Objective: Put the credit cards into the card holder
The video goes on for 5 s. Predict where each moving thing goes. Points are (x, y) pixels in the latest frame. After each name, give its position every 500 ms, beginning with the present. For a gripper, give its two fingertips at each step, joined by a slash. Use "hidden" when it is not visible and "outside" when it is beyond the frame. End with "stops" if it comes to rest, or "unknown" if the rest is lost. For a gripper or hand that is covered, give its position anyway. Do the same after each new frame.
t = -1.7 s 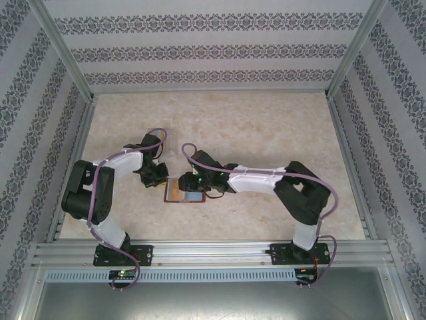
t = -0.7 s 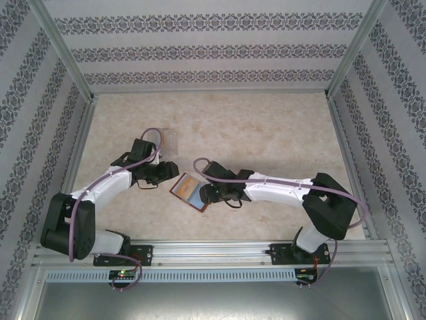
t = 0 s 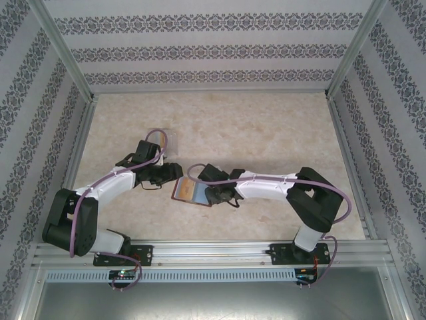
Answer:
robot's left gripper: (172, 178)/(182, 175) (172, 182)/(183, 178) (172, 190)/(182, 185) (174, 190)/(183, 185) (175, 190)/(181, 187) (175, 190)/(181, 187) (175, 189)/(181, 186) (175, 189)/(181, 186) (175, 189)/(182, 186) (162, 175)/(172, 169) (146, 159)/(159, 152)
robot's right gripper: (212, 196)/(222, 193) (212, 188)/(224, 185) (202, 194)/(215, 191) (198, 194)/(209, 191) (192, 192)/(200, 191) (190, 185)/(197, 184) (206, 181)/(215, 181) (203, 187)/(212, 188) (193, 193)/(201, 193) (180, 194)/(187, 194) (184, 183)/(192, 182)

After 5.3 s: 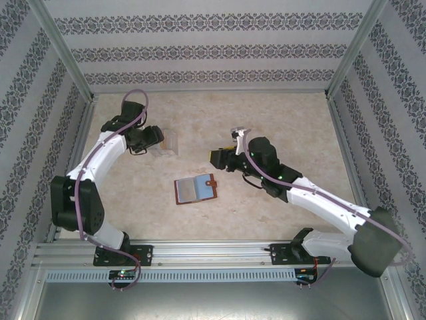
orange credit card: (162, 139) (162, 139) (160, 140) (159, 141) (159, 141) (156, 141) (154, 141) (153, 141) (152, 140) (156, 142) (183, 153)
orange credit card: (164, 139) (164, 139) (161, 140) (160, 141) (160, 141) (157, 141) (155, 141) (155, 141) (153, 141) (153, 141) hidden
clear plastic card box: (162, 142) (162, 142) (160, 143) (159, 143) (159, 143) (156, 143) (154, 143) stops
robot's left gripper: (146, 145)/(159, 139) (150, 139)/(164, 135) (148, 141)/(161, 138) (146, 140)/(159, 138) (146, 142)/(160, 140) (143, 141)/(156, 140) (142, 138)/(151, 138) (145, 138)/(149, 138) (147, 136)/(147, 136) (152, 134)/(153, 133) (164, 129)/(164, 129)
robot's right gripper: (209, 154)/(218, 151) (222, 161)/(233, 159) (224, 161)/(235, 159) (225, 161)/(235, 159) (225, 160)/(236, 159) (226, 160)/(236, 159) (226, 162)/(237, 161) (227, 162)/(237, 161) (229, 162)/(240, 162) (226, 166)/(237, 165) (212, 151)/(221, 151)

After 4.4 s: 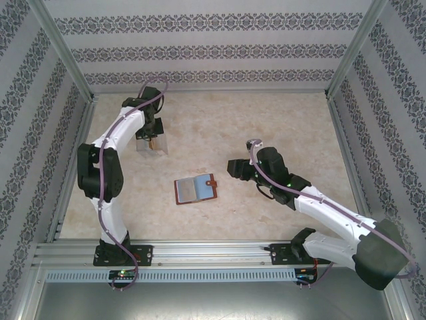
orange credit card: (151, 139) (178, 151) (204, 162) (220, 169) stops
orange credit card: (153, 141) hidden hidden hidden hidden (153, 141) (153, 141) (152, 141) (149, 142) (144, 142) (141, 142)
clear plastic card box: (152, 143) (152, 143) (152, 143) (152, 143) (152, 143) (152, 143) (152, 143) (151, 143) (148, 144) (145, 144) (141, 144)
robot's left gripper: (150, 136)/(151, 136) (159, 128)/(159, 128) (166, 137)/(170, 134) (163, 147)/(172, 141) (142, 139)/(155, 136) (138, 139)/(153, 137) (135, 141)/(149, 140) (135, 142)/(149, 142) (133, 142)/(146, 142) (131, 141)/(142, 140) (135, 140)/(138, 140)
robot's right gripper: (229, 163)/(239, 162) (214, 158)/(224, 158) (208, 144)/(215, 147) (214, 151)/(225, 153) (216, 154)/(229, 155) (226, 156)/(239, 157) (227, 156)/(241, 156) stops

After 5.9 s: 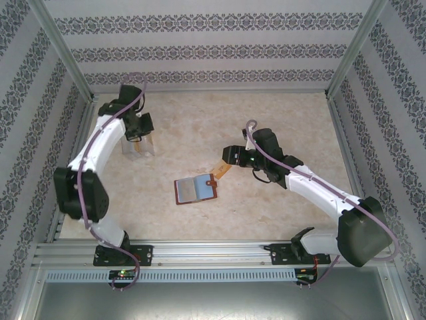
orange credit card: (148, 135) (200, 135) (214, 143) (215, 143) (217, 143) (216, 143) (215, 147) (209, 173) (204, 188) (202, 188) (200, 187)
robot's left gripper: (145, 132)/(146, 131) (194, 134)/(194, 134) (208, 142)/(208, 141) (209, 142)/(209, 141) (211, 141)/(211, 141) (210, 142)/(211, 141) (207, 145)/(210, 143) (167, 175)/(179, 169) (168, 188)/(179, 185) (172, 192)/(179, 189) (172, 192)/(178, 190)
robot's right gripper: (224, 153)/(236, 154) (214, 147)/(222, 150) (218, 143)/(221, 146) (219, 145)/(221, 147) (218, 143)/(219, 146) (218, 142)/(218, 143) (218, 147)/(218, 147) (204, 182)/(204, 182) (205, 188)/(205, 188) stops

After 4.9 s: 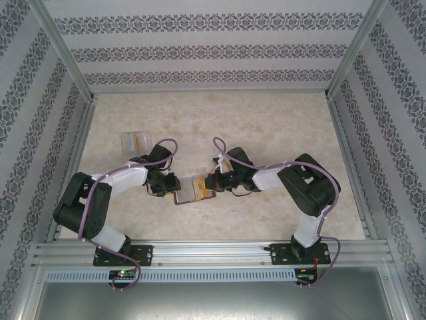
orange credit card: (201, 187) (198, 186) (198, 186) (198, 186) (197, 186) (195, 184) (195, 184) (193, 188) (191, 191) stops
robot's right gripper: (203, 187)/(203, 187) (201, 185)/(201, 185) (201, 186)/(201, 186) (202, 186)/(202, 186) (199, 186)/(199, 186) (197, 184)/(197, 184) (197, 185)/(197, 185) (195, 185)/(195, 185) (190, 190)/(190, 190) (189, 192)/(191, 193) (192, 192)/(196, 194)

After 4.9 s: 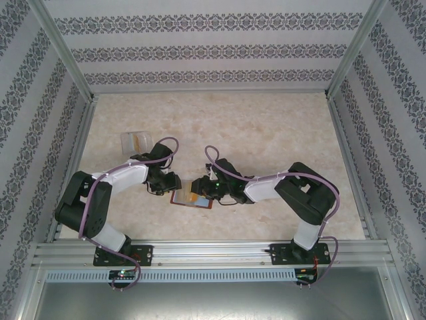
robot's right gripper: (191, 190)/(195, 192) (195, 194)/(200, 196) (192, 195)/(200, 197) (184, 190)/(195, 192) (188, 190)/(200, 192) (191, 192)/(203, 194) (189, 195)/(196, 196) (183, 195)/(191, 196) (182, 194)/(192, 195) (195, 196)/(206, 197) (203, 193)/(216, 193)

